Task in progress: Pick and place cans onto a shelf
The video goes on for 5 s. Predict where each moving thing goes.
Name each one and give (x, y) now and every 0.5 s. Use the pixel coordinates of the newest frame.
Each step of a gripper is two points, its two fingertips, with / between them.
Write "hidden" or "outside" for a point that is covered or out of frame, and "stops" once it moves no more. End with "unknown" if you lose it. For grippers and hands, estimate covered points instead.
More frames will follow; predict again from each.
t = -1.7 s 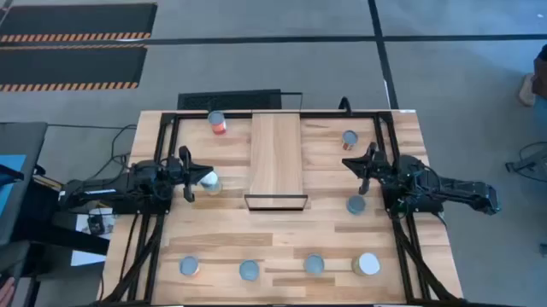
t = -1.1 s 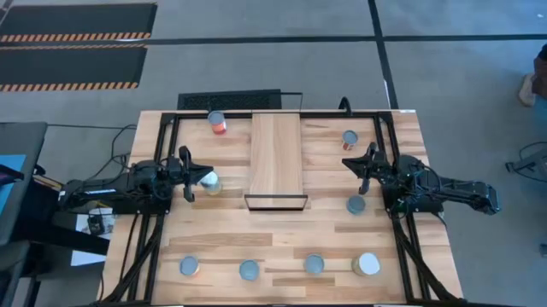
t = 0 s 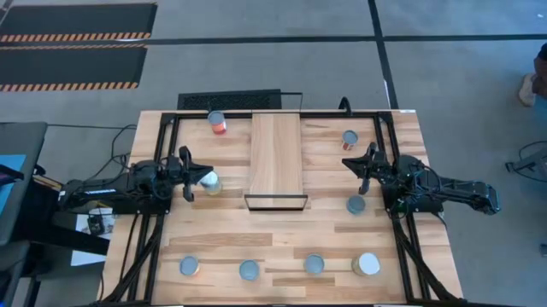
red and white can: (217, 123) (217, 123) (217, 123) (217, 123) (217, 123) (218, 124) (221, 122) (235, 122) (253, 123) (261, 124) (262, 125)
robot's left gripper: (213, 168)/(213, 168) (210, 159)/(210, 159) (222, 138)/(222, 138) (223, 122)/(224, 122) (219, 117)/(223, 121) (219, 119)/(221, 123) (221, 123)/(221, 123) (249, 123)/(249, 123) (262, 124)/(262, 124) stops

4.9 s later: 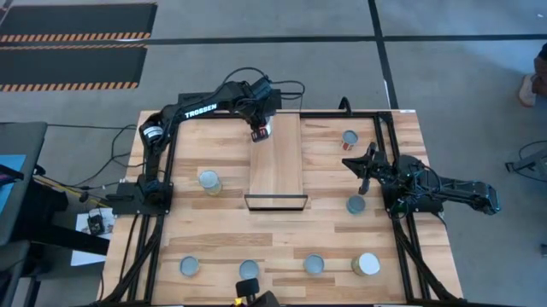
robot's left gripper: (264, 125)/(264, 125) (264, 126)/(264, 126) (263, 124)/(264, 127) (265, 117)/(266, 120) (279, 125)/(279, 125) (262, 142)/(263, 142) (235, 151)/(235, 151) (221, 155)/(221, 155) stops
robot's right gripper: (342, 162)/(343, 160) (342, 162)/(343, 160) (342, 162)/(343, 160) (342, 162)/(343, 160) (342, 162)/(343, 160) (342, 162)/(343, 160) (342, 162)/(343, 160) (342, 161)/(343, 159) (339, 171)/(340, 171) (348, 205)/(349, 203) (353, 213)/(357, 207)

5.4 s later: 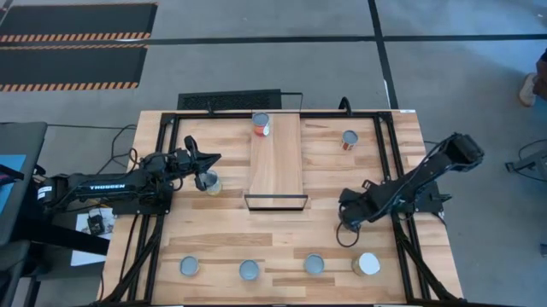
short teal can: hidden (329, 182) (301, 167) (272, 153) (260, 146) stops
robot's right gripper: (352, 208)/(353, 206) (332, 184)/(333, 184) (298, 151)/(298, 151) (269, 153)/(269, 153) (265, 154)/(265, 153) (260, 153)/(260, 149) (265, 153)/(264, 148) (265, 148)/(265, 141) (287, 143)/(287, 142) (306, 160)/(306, 160) (315, 182)/(315, 182)

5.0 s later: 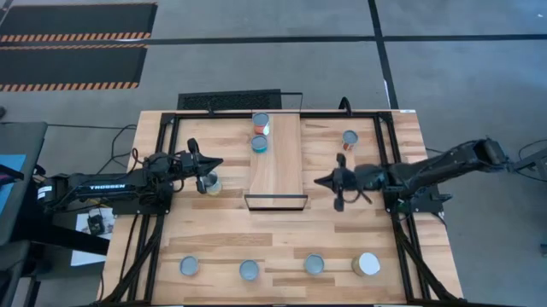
short yellow can with grey lid: (314, 264) (314, 264) (313, 264) (315, 260) (328, 232) (330, 184) (299, 168) (274, 163) (264, 163) (261, 162) (259, 160)
robot's right gripper: (315, 182)/(315, 182) (321, 229)/(321, 229) (322, 274)/(321, 264) (317, 270)/(316, 266) (332, 240)/(332, 240) (328, 182)/(328, 182) (298, 172)/(298, 172) (272, 171)/(272, 171) (263, 170)/(263, 170) (261, 166)/(260, 164) (261, 167)/(260, 164)

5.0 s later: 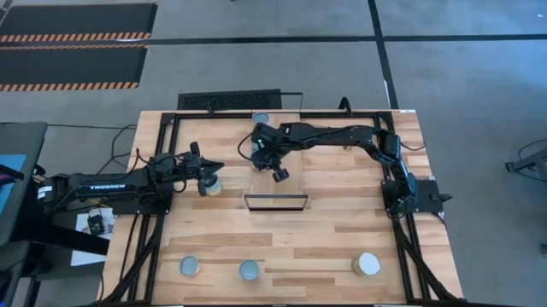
tall pale yellow can: (210, 182) (210, 182) (210, 182) (210, 182) (210, 182) (210, 182) (210, 182) (221, 177) (246, 174) (259, 177) (257, 177)
robot's left gripper: (224, 165)/(224, 165) (224, 165)/(224, 165) (224, 165)/(224, 165) (225, 162)/(225, 162) (213, 170)/(213, 170) (210, 182)/(212, 187) (212, 184)/(213, 188) (220, 183)/(220, 183) (241, 177)/(241, 177) (253, 178)/(253, 178) (254, 181)/(254, 181)
robot's right gripper: (261, 167)/(260, 164) (262, 165)/(260, 161) (287, 151)/(287, 150) (322, 148)/(322, 148) (329, 158)/(329, 158) (328, 163)/(328, 163) stops

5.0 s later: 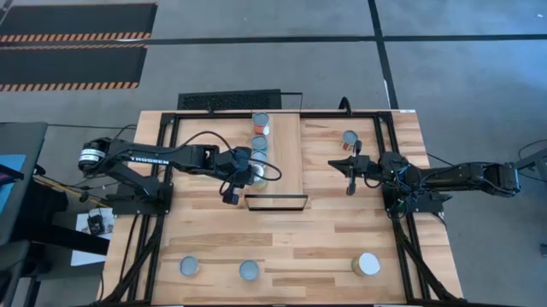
small red-orange can: (349, 140) (349, 140) (349, 140) (349, 140) (349, 140) (349, 140) (349, 140) hidden hidden hidden (292, 159)
robot's left gripper: (254, 181)/(254, 181) (256, 180)/(256, 181) (258, 178)/(258, 179) (253, 172)/(253, 172) (242, 172)/(242, 172) (235, 173)/(235, 173) stops
robot's right gripper: (329, 162)/(329, 162) (329, 162)/(329, 162) (329, 162)/(329, 162) (328, 163)/(328, 162) (325, 164)/(325, 163) (341, 153)/(342, 150) (346, 146)/(352, 139) (343, 143)/(347, 138) (337, 154)/(337, 153) (326, 172)/(326, 170) (304, 165)/(304, 164)

